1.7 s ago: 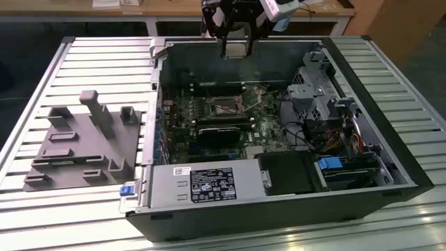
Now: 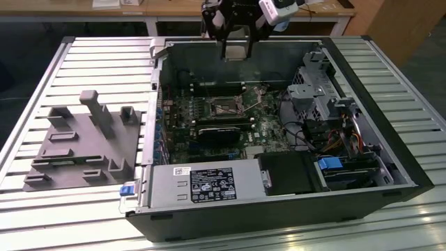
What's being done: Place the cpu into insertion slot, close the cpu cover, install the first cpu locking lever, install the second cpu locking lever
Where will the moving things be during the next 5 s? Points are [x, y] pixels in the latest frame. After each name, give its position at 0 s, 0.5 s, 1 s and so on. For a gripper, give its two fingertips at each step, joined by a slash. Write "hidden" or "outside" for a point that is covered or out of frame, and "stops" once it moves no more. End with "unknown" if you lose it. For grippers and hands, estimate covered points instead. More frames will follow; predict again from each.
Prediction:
square silver CPU: [236, 52] [234, 56] [233, 60] [233, 62] [233, 63] [232, 67] [231, 70] [231, 73] [231, 75] [231, 77] [231, 79]
gripper: [245, 61]/[225, 61] [245, 64]/[225, 65] [244, 68]/[224, 68] [244, 69]/[224, 69] [243, 71]/[223, 71] [242, 74]/[223, 74] [241, 77]/[222, 77] [241, 80]/[222, 80] [240, 82]/[222, 82] stops

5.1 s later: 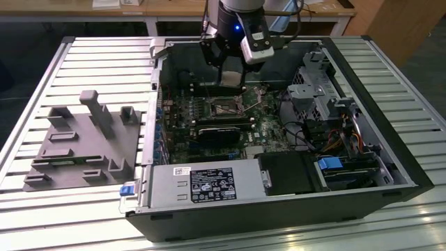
square silver CPU: [231, 79] [231, 81] [231, 82] [231, 83] [231, 84] [231, 85] [231, 86] [231, 87] [231, 88] stops
gripper: [241, 86]/[223, 84] [241, 88]/[223, 84] [241, 89]/[224, 85] [242, 91]/[224, 85] [242, 93]/[225, 86] [241, 94]/[226, 86] [241, 96]/[227, 87] [241, 97]/[228, 87] [241, 98]/[229, 88] stops

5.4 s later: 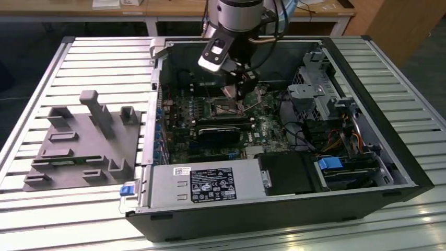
gripper: [240, 102]/[231, 90] [239, 104]/[232, 91] [238, 105]/[233, 92] [238, 107]/[234, 94] [236, 108]/[233, 94] [235, 108]/[232, 95] [234, 108]/[231, 95] [233, 108]/[230, 96] stops

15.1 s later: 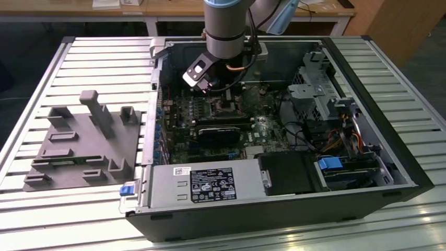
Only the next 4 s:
gripper: [226, 109]/[226, 108] [226, 109]/[226, 108] [226, 109]/[226, 109] [226, 108]/[226, 108] [227, 106]/[227, 106] [227, 101]/[227, 101] [227, 97]/[227, 97] stops

